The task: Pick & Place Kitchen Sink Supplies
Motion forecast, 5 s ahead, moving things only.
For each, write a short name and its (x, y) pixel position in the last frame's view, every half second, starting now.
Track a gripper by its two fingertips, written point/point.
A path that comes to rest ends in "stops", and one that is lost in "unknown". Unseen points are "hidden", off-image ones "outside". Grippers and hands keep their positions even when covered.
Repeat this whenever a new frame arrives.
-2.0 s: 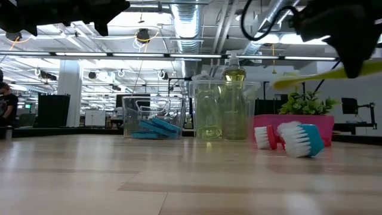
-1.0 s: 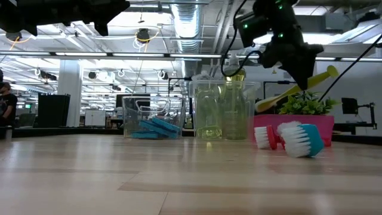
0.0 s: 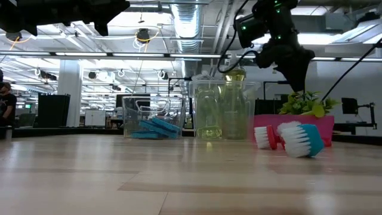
teal dish brush: (303, 141) (303, 141) (303, 141) (303, 141) (313, 142) (326, 142) (315, 108) (298, 50) (293, 34) (292, 44) (289, 61)
right gripper: (296, 93)/(303, 93) (295, 73)/(300, 72) (305, 91)/(301, 89) (314, 110)/(301, 106) (320, 134)/(303, 129) (321, 147)/(314, 144) (303, 109)/(299, 107) (279, 45)/(278, 42) (275, 27)/(276, 24) (274, 38)/(276, 36) (275, 55)/(277, 53)

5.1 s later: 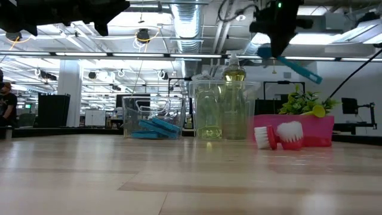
teal dish brush: (289, 64) (291, 90) (294, 114) hidden hidden hidden hidden hidden hidden hidden hidden
red dish brush: (291, 136) (291, 136) (291, 136) (291, 136) (291, 136) (291, 136) (290, 136) (283, 137) (270, 136) (263, 136) (263, 137)
right gripper: (275, 58)/(277, 56) (272, 70)/(275, 69) (268, 80)/(273, 79) (278, 73)/(281, 70) (287, 65)/(290, 61) (306, 90)/(301, 88) (299, 126)/(292, 124) (291, 137)/(286, 135) (292, 141)/(288, 139) (285, 136)/(281, 134) (274, 129)/(269, 127)

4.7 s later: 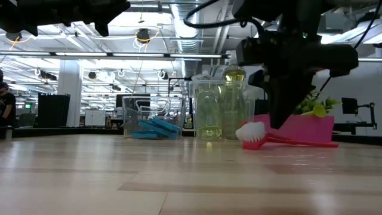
red dish brush: (263, 137) (263, 137) (263, 137) (262, 138) (262, 138) (263, 138) (273, 139) (277, 139) (277, 139) (271, 138) (263, 137)
red dish brush: (281, 139) (281, 139) (280, 139) (278, 140) (277, 140) (278, 140) (280, 140) (267, 140) stops
right gripper: (276, 129)/(273, 127) (272, 129)/(267, 127) (271, 133)/(265, 130) (269, 136)/(265, 134) (268, 137)/(264, 135) (268, 137)/(264, 135) (279, 138)/(272, 136) (270, 150)/(264, 145) (270, 150)/(264, 145) (266, 142)/(261, 138) (263, 137)/(256, 134)

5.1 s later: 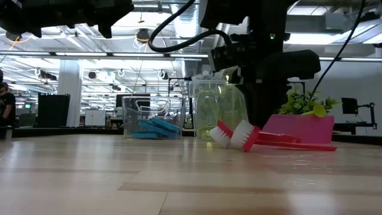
red dish brush: (262, 137) (262, 137) (260, 137) (260, 137) (260, 137) (260, 137) (260, 138) (262, 139) (265, 139) (272, 140) (284, 140)
right gripper: (262, 136)/(255, 133) (260, 135)/(254, 133) (259, 133)/(252, 130) (268, 128)/(263, 126) (268, 128)/(264, 126) (271, 133)/(267, 130) (273, 137)/(270, 135) (276, 141)/(273, 138) (280, 142)/(275, 138) (288, 143)/(280, 137) (300, 141)/(290, 134)

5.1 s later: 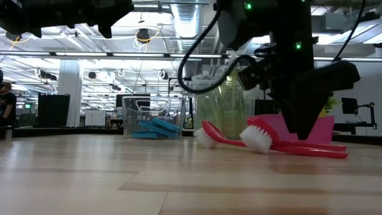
red dish brush: (286, 140) (286, 140) (291, 140) (296, 140) (293, 122) (289, 102) (284, 75) (282, 26) (289, 55) (298, 69) (296, 76)
right gripper: (302, 140)/(292, 133) (299, 142)/(287, 134) (300, 145)/(291, 139) (300, 148)/(295, 144) (294, 132)/(290, 129) (289, 112)/(287, 109) (283, 85)/(281, 82) (276, 29)/(278, 26) (285, 54)/(288, 53) (290, 67)/(295, 66) (287, 76)/(292, 73)

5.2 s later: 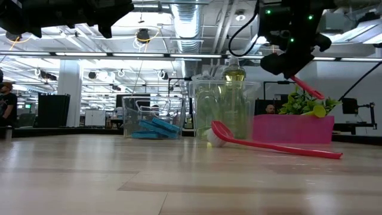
red dish brush: (295, 79) (271, 102) hidden hidden hidden hidden hidden hidden hidden hidden hidden
red dish brush: (267, 142) (267, 142) (267, 142) (267, 142) (267, 142) (264, 142) (258, 141) (229, 102) (219, 67) (219, 39) (219, 21)
right gripper: (286, 79)/(291, 76) (284, 80)/(294, 75) (275, 96)/(280, 91) (266, 112)/(265, 108) (256, 129)/(253, 126) (246, 146)/(247, 142) (243, 150)/(244, 147) (218, 108)/(220, 105) (210, 71)/(213, 68) (211, 40)/(215, 38) (211, 20)/(216, 19)

